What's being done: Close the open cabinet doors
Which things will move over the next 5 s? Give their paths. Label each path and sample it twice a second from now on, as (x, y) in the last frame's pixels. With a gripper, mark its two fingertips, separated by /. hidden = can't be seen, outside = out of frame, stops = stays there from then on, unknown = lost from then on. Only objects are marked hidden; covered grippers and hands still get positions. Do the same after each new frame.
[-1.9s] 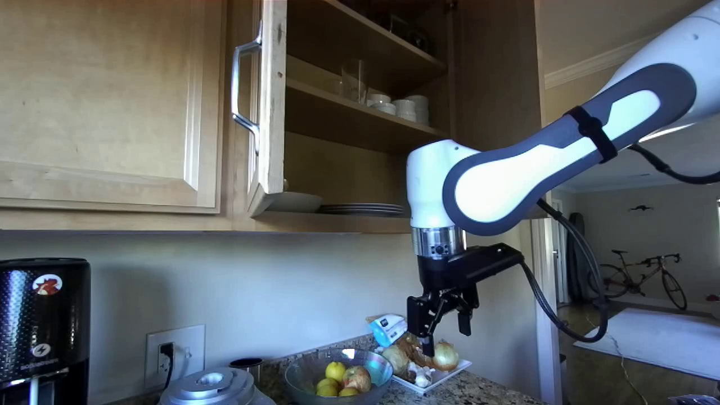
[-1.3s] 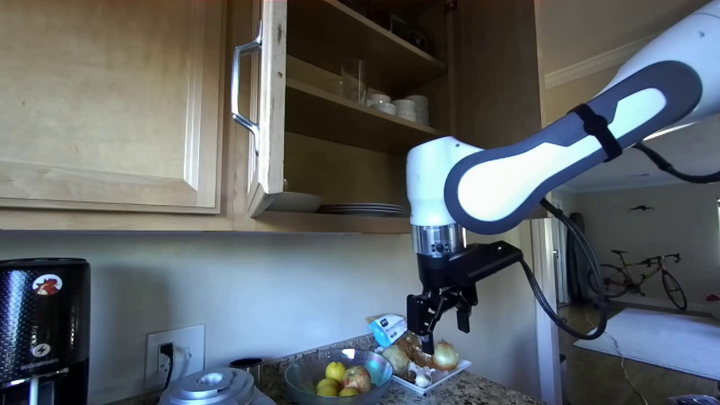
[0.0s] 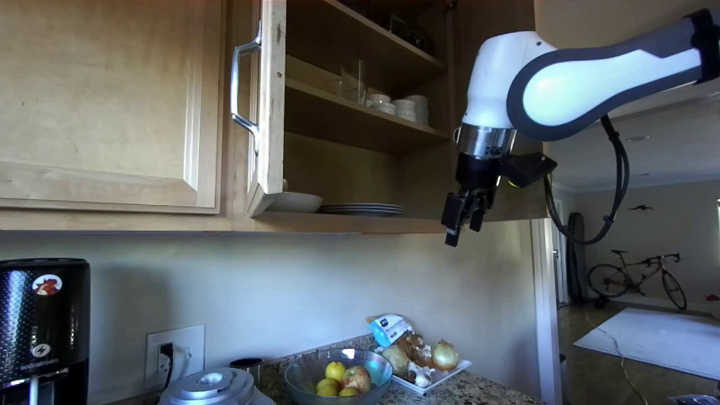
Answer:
wooden cabinet door with metal handle: (498, 109) (498, 109) (498, 109) (498, 109) (498, 109) (498, 109) (498, 109) (498, 109) (498, 109) (497, 109) (476, 110)
gripper: (473, 230)/(451, 244) (476, 226)/(456, 240) (477, 218)/(459, 231) (493, 193)/(474, 203) (515, 162)/(495, 170) (549, 133)/(527, 139) (571, 134)/(547, 139) (565, 140)/(540, 146) (568, 135)/(543, 141) (543, 146)/(521, 153) (508, 147)/(488, 155)

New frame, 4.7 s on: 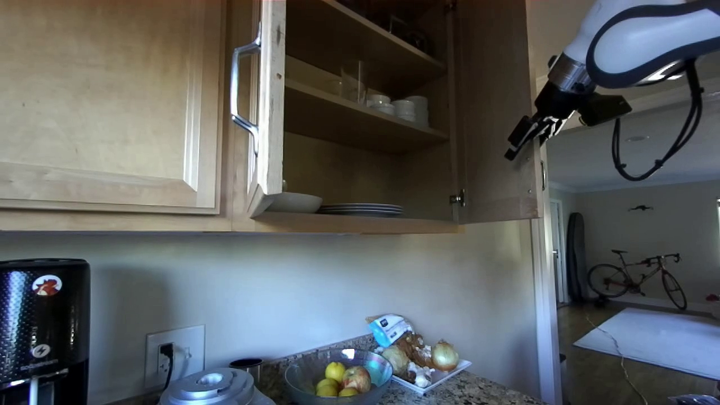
wooden cabinet door with metal handle: (496, 109) (459, 110) (445, 110) (442, 110) (439, 110) (436, 110) (434, 110) (431, 111) stops
gripper: (532, 150)/(510, 157) (475, 147)/(457, 155) (419, 146)/(403, 152) (434, 183)/(418, 186) (451, 228)/(435, 232) (450, 229)/(435, 232) (440, 225)/(424, 223) (449, 183)/(441, 165) (452, 138)/(459, 97) (379, 159)/(376, 118) (322, 155)/(308, 104)

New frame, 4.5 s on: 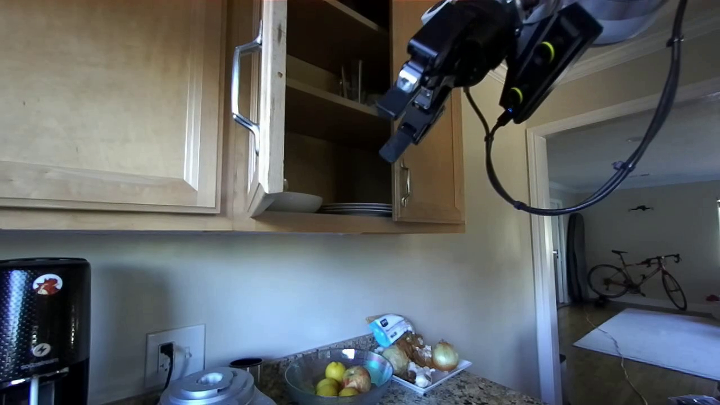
wooden cabinet door with metal handle: (267, 104) (267, 104) (267, 104) (267, 104) (268, 104) (267, 104) (267, 104) (267, 104) (267, 104) (271, 104) (284, 104)
gripper: (384, 157)/(382, 117) (325, 156)/(311, 106) (285, 119)/(246, 61) (304, 112)/(262, 65) (358, 81)/(327, 39) (368, 115)/(341, 76) (335, 138)/(301, 98) (309, 129)/(267, 78) (299, 103)/(248, 51) (305, 104)/(255, 64) (324, 90)/(278, 53)

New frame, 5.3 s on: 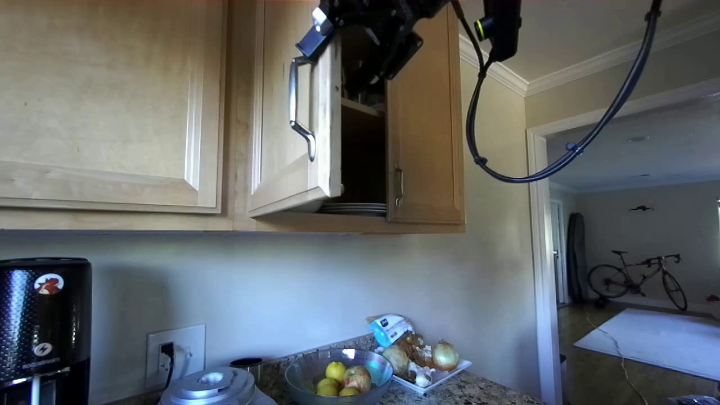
wooden cabinet door with metal handle: (296, 104) (332, 105) (343, 107) stops
gripper: (346, 89)/(305, 55) (413, 105)/(381, 87) (440, 130)/(409, 124) (441, 129)/(411, 127) (441, 129)/(410, 127) (438, 127)/(407, 125) (438, 125)/(407, 123) (497, 94)/(469, 85) (525, 84)/(516, 65) (488, 87)/(485, 79) (434, 83)/(433, 82)

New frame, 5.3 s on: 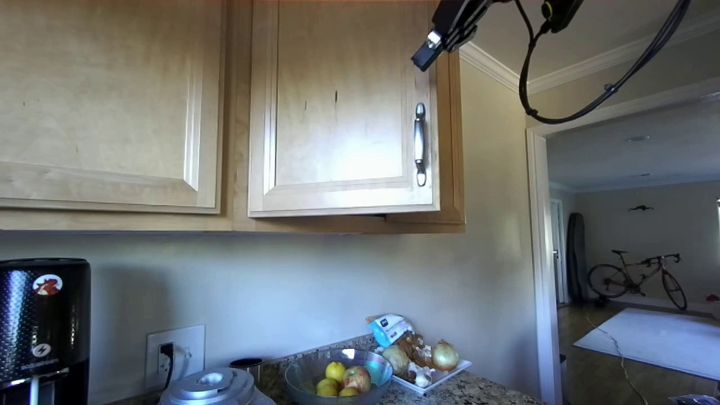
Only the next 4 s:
wooden cabinet door with metal handle: (343, 107) (341, 107) (338, 108) (335, 108) (331, 109) (330, 109) (328, 109) stops
gripper: (417, 67)/(416, 65) (384, 111)/(383, 110) (398, 144)/(397, 144) (418, 151)/(417, 152) (416, 153)/(414, 153) (449, 204)/(440, 205) (481, 239)/(461, 239) (492, 247)/(471, 248) (493, 248)/(471, 249)

